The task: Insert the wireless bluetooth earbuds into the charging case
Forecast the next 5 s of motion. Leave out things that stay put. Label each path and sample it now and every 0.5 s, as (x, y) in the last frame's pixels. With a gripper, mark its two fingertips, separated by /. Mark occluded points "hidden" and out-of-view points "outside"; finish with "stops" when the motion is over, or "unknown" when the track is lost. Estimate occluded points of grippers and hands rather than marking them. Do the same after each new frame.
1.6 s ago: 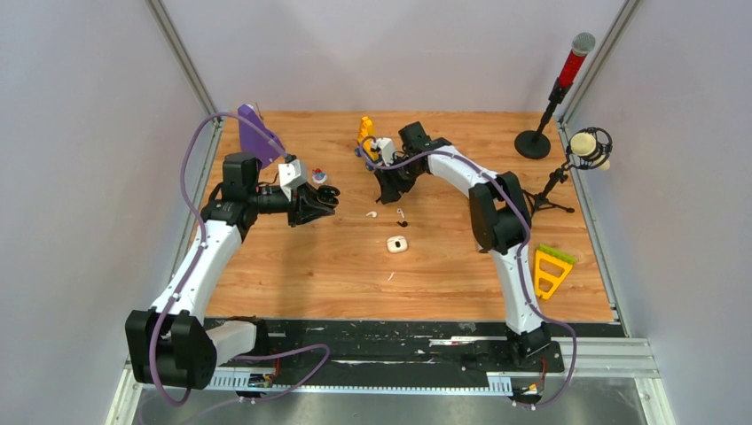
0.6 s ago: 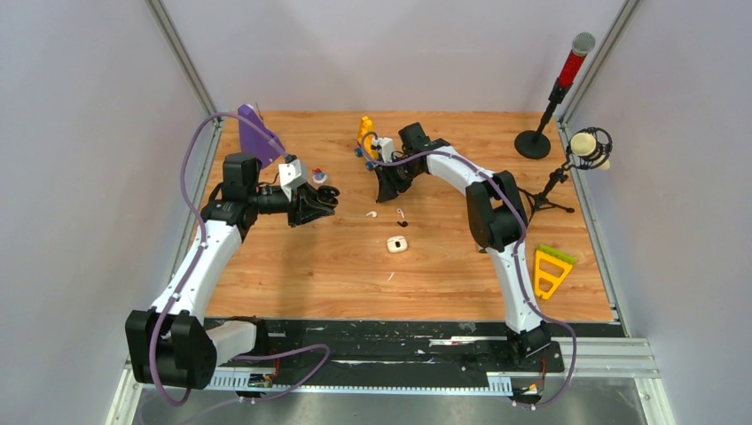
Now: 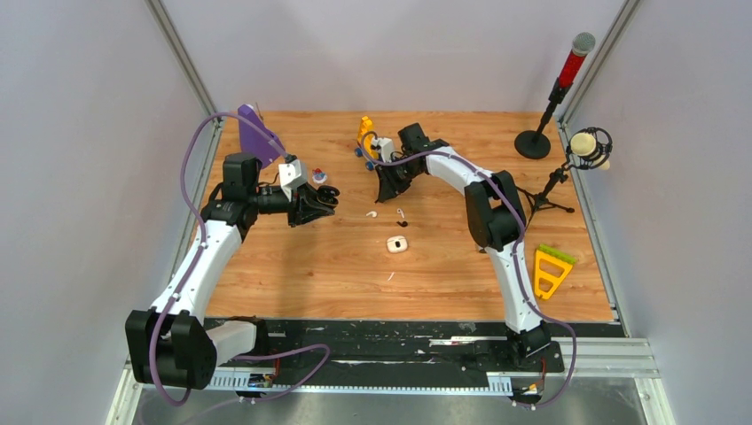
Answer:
black earbud: (378, 201) hidden hidden hidden hidden (367, 224) (360, 215) (360, 215) (358, 216) stops
black charging case: (329, 194) (329, 192) (333, 192) (339, 195) (344, 199) (334, 194) (315, 184) stops
robot's left gripper: (333, 204)/(335, 211) (333, 203)/(335, 211) (337, 201)/(338, 208) (348, 206)/(348, 212) (350, 208)/(351, 215) (348, 210)/(349, 217) (322, 196)/(324, 203) (318, 192)/(320, 199) stops
robot's right gripper: (380, 200)/(383, 197) (383, 196)/(385, 194) (396, 147)/(400, 143) (362, 175)/(364, 169) (352, 186)/(355, 180) (365, 176)/(368, 169) (370, 191)/(374, 184) (361, 200)/(364, 195) (362, 213)/(364, 208) (358, 220)/(361, 215) (356, 217)/(359, 211)

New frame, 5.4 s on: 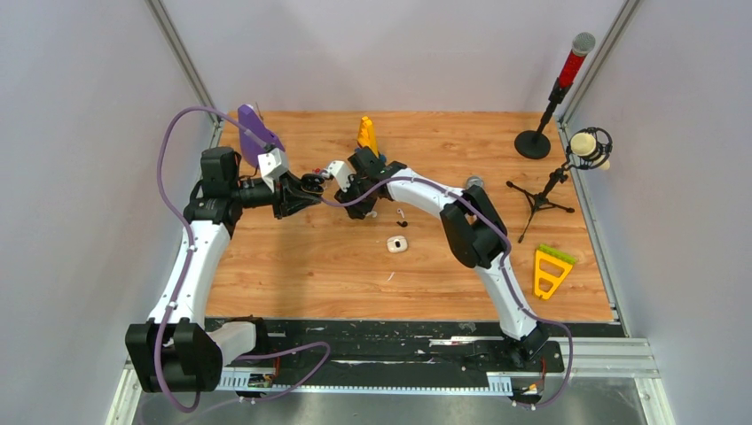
robot's right gripper: (352, 216)/(357, 209) (352, 218)/(359, 206) (358, 213)/(365, 201) (357, 206)/(364, 198) (367, 200)/(374, 196) (359, 205)/(367, 200) (359, 208)/(365, 203) stops

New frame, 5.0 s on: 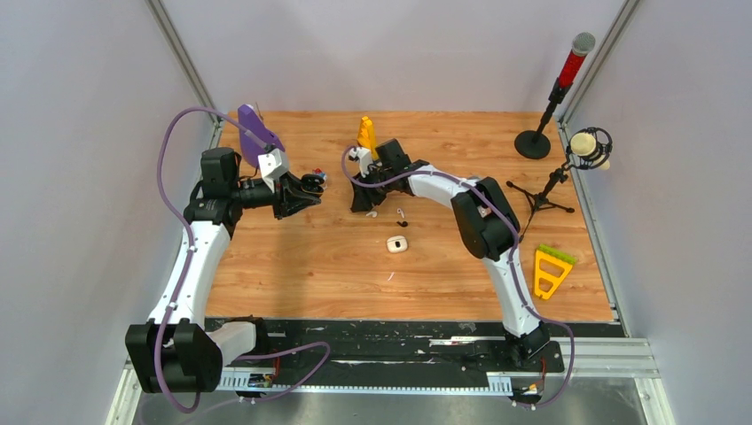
black earbud: (355, 208) (355, 208) (355, 208) (358, 202) (364, 191) hidden hidden hidden hidden hidden hidden
black charging case: (311, 182) (311, 182) (311, 182) (311, 182) (311, 181) (317, 182) (336, 190) (354, 198) hidden hidden hidden
robot's left gripper: (318, 192)/(320, 200) (318, 192)/(320, 200) (318, 192)/(320, 200) (318, 192)/(320, 200) (317, 192)/(320, 199) (326, 192)/(328, 199) (350, 201)/(352, 208) (360, 208)/(360, 216) stops
robot's right gripper: (355, 209)/(361, 203) (357, 208)/(362, 204) (357, 209)/(362, 205) (356, 208)/(360, 205) (359, 207)/(362, 205) (381, 153)/(384, 149) (369, 168)/(371, 163) (363, 189)/(365, 182) (359, 190)/(362, 182) (352, 197)/(354, 190) (350, 198)/(351, 190)

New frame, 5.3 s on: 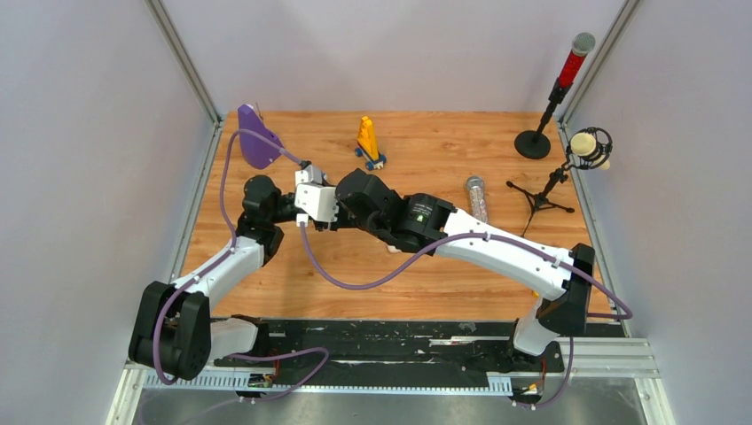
black earbud: hidden hidden hidden hidden hidden hidden hidden hidden hidden (367, 285) (339, 315)
robot's left gripper: (361, 204)/(362, 212) (360, 206)/(362, 214) (360, 205)/(362, 213) (360, 206)/(362, 213) (360, 206)/(362, 214) (361, 206)/(362, 213) (360, 207)/(362, 215) (360, 207)/(362, 215) (361, 209)/(362, 218) (361, 211)/(361, 219) (328, 196)/(330, 203)
robot's right gripper: (349, 199)/(350, 192) (352, 200)/(353, 193) (357, 198)/(359, 191) (358, 198)/(359, 191) (357, 199)/(358, 192) (358, 202)/(359, 195) (351, 205)/(352, 198) (352, 202)/(353, 196) (355, 199)/(357, 193) (355, 200)/(357, 193) (402, 237)/(406, 222)

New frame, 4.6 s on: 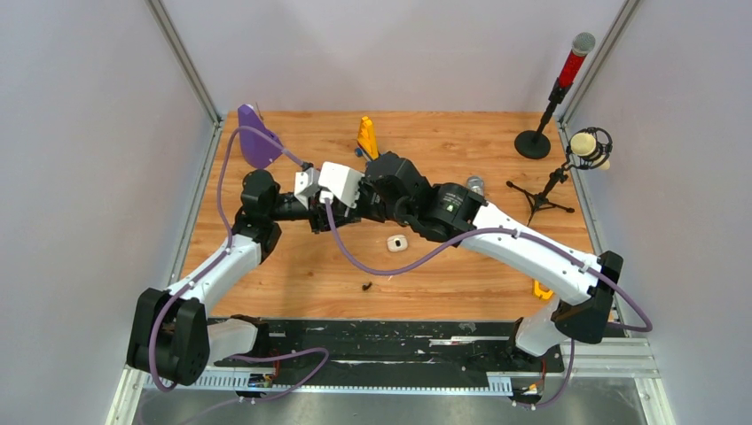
black earbud: (367, 285) (335, 320) (330, 325) (330, 325) hidden hidden hidden hidden hidden hidden hidden
black charging case: hidden (301, 181) (252, 173) (249, 178) (255, 189) (257, 191) stops
robot's left gripper: (360, 210)/(360, 218) (318, 191)/(321, 199) (262, 177)/(267, 184) (259, 184)/(264, 192) (265, 196)/(270, 203) stops
robot's right gripper: (357, 198)/(360, 190) (399, 253)/(401, 237) (368, 290)/(357, 269) (350, 315)/(329, 302) (341, 331)/(321, 324) (339, 327)/(323, 324) (335, 327)/(324, 326) (335, 328)/(328, 327) (335, 328)/(329, 328) (336, 327)/(329, 327) (339, 319)/(333, 318)

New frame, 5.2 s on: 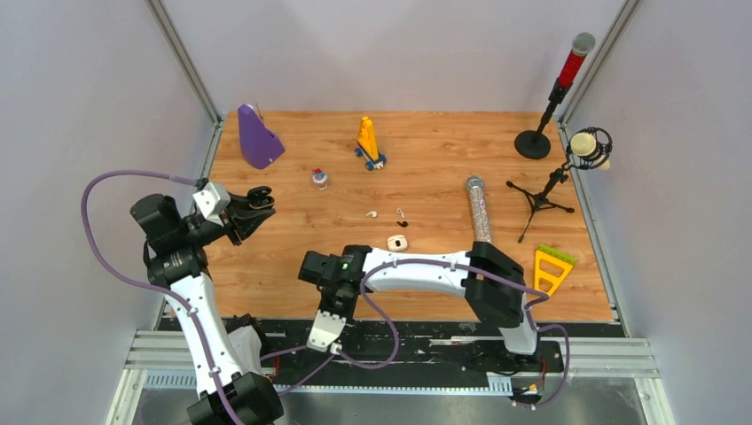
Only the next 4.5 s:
black earbud: hidden hidden (399, 213) (402, 214) (405, 216) (407, 211) (406, 184) (389, 183) (373, 191) (371, 192)
black charging case: (261, 196) (278, 197) (331, 194) (362, 191) (359, 189) (355, 187) (353, 183) (360, 185) (366, 193) (366, 195)
robot's left gripper: (269, 201)/(274, 209) (286, 202)/(290, 210) (336, 202)/(338, 210) (364, 196)/(366, 204) (363, 192)/(366, 200) (355, 188)/(358, 196) (355, 182)/(359, 190) (363, 190)/(366, 198) (370, 200)/(372, 208) (372, 202)/(373, 210)
robot's right gripper: (340, 303)/(334, 301) (375, 247)/(372, 242) (402, 213)/(401, 209) (407, 208)/(406, 207) (409, 200)/(408, 200) (409, 208)/(411, 208) (409, 179)/(410, 180) (391, 175)/(391, 177) (376, 185)/(375, 187) (372, 188)/(371, 190)

